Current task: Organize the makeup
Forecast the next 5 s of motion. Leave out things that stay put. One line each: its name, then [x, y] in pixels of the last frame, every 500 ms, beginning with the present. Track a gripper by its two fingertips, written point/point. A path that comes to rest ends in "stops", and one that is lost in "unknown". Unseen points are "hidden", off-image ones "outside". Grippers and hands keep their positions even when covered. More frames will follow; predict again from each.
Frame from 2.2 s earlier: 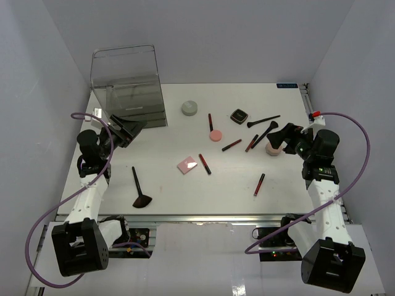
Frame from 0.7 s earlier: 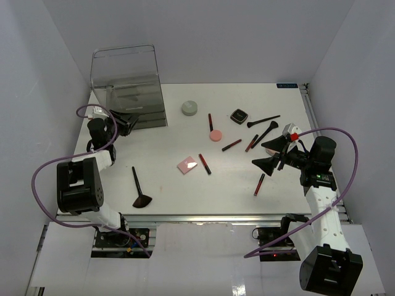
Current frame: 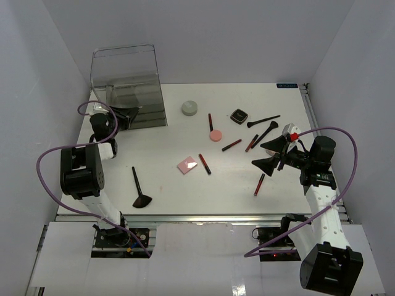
robot's left gripper: [137, 111]/[137, 108] [136, 108]/[136, 105] [135, 108]/[135, 106] [135, 106]/[135, 106] [133, 107]/[133, 106] [134, 110]/[134, 109] [136, 108]/[136, 108] [136, 115]/[136, 113] [135, 118]/[136, 112] [134, 113]/[134, 108] [135, 110]/[135, 109]
robot's right gripper: [252, 161]/[260, 145] [252, 161]/[260, 145] [252, 161]/[260, 145] [252, 161]/[260, 145] [251, 162]/[258, 146] [202, 135]/[208, 121] [173, 102]/[178, 94] [168, 107]/[172, 99] [176, 122]/[178, 113] [179, 123]/[181, 112] [179, 124]/[181, 113]

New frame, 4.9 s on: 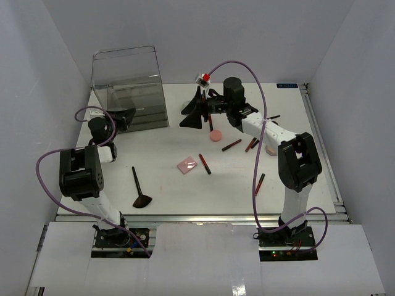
robot's left gripper: [134, 110]/[134, 109] [132, 109]/[132, 109] [132, 108]/[132, 107] [132, 108]/[132, 107] [132, 107]/[132, 107] [132, 106]/[132, 105] [132, 106]/[132, 105] [132, 110]/[132, 102] [134, 126]/[134, 126] [129, 118]/[129, 118] [123, 101]/[123, 101]
robot's right gripper: [179, 124]/[181, 113] [173, 112]/[176, 103] [160, 111]/[165, 103] [157, 110]/[162, 104] [162, 114]/[167, 107] [163, 110]/[167, 102] [157, 106]/[160, 98] [156, 105]/[159, 99] [157, 104]/[159, 98] [158, 104]/[160, 97] [160, 109]/[161, 102]

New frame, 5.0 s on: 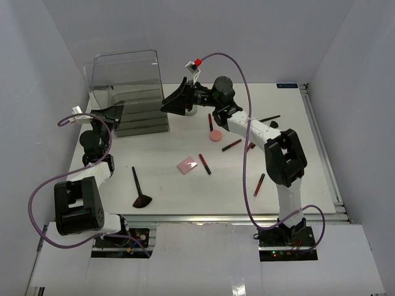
red lip gloss with black cap: [205, 164] [205, 164] [205, 164] [205, 164] [207, 163] [208, 159] [200, 151] [151, 130] [142, 106] [143, 95] [140, 95]
robot's left gripper: [123, 101]/[123, 101] [123, 94]/[123, 93] stops
robot's right gripper: [160, 109]/[161, 102] [185, 113]/[191, 105] [206, 160]/[219, 149] [206, 170]/[215, 161] [204, 167]/[210, 161] [208, 162]/[209, 161] [203, 149]/[203, 147] [154, 131]/[154, 128] [145, 105]/[144, 103] [144, 99]/[144, 97] [144, 108]/[145, 91]

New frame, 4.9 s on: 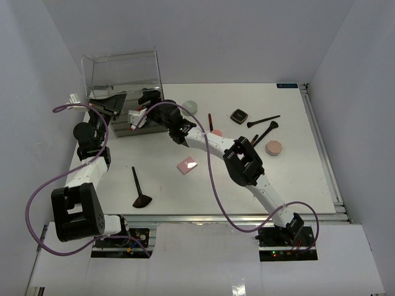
red lip gloss with black cap: [141, 95] [137, 95] [133, 94] stops
orange-red lip gloss with black cap: [259, 185] [259, 185] [259, 185] hidden hidden hidden hidden hidden [141, 103] hidden hidden
robot's right gripper: [143, 106]/[144, 90] [152, 131]/[147, 112] [218, 189]/[202, 177] [258, 191]/[245, 181] [265, 194]/[255, 186] [259, 189]/[256, 186] [224, 166]/[222, 164] [159, 135]/[158, 132] [139, 108]/[139, 106] [147, 102]/[148, 100] [144, 107]/[147, 95]

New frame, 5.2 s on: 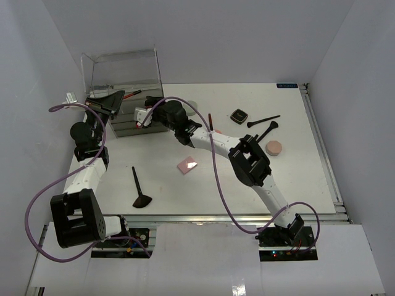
orange-red lip gloss with black cap: hidden [147, 104] [147, 104] [149, 106] [153, 111] [154, 113] [154, 113] hidden hidden hidden [154, 114]
dark red lip gloss with black cap: hidden [231, 145] [231, 145] [231, 145] [232, 146] [227, 148] [192, 150] hidden hidden hidden [139, 94]
robot's right gripper: [145, 110]/[147, 97] [184, 160]/[172, 144] [238, 146]/[231, 130] [236, 147]/[231, 136] [232, 151]/[229, 145] [230, 151]/[229, 149] [180, 149]/[179, 146] [140, 112]/[140, 109] [141, 106]/[142, 103] [144, 113]/[147, 97] [169, 151]/[164, 139]

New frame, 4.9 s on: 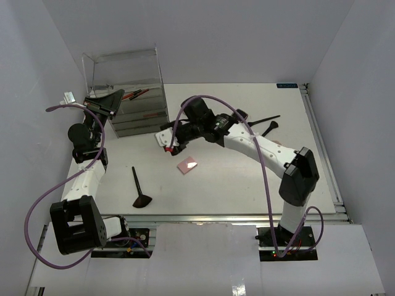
dark red lip gloss with black cap: [139, 94] [141, 95] [143, 99] [147, 104] [150, 107] [152, 109] [152, 109] [152, 109] hidden hidden hidden
dark red lip gloss with black cap: hidden hidden [210, 122] [212, 122] [212, 121] [212, 119] hidden [141, 123] [143, 104] [149, 99] hidden
robot's right gripper: [165, 148]/[159, 135] [204, 119]/[211, 110] [206, 118]/[214, 115] [210, 122]/[216, 120] [213, 120]/[215, 120] [208, 117]/[210, 116] [178, 137]/[177, 135] [140, 125]/[140, 122] [141, 104]/[141, 102] [145, 106]/[146, 94] [155, 143]/[145, 126]

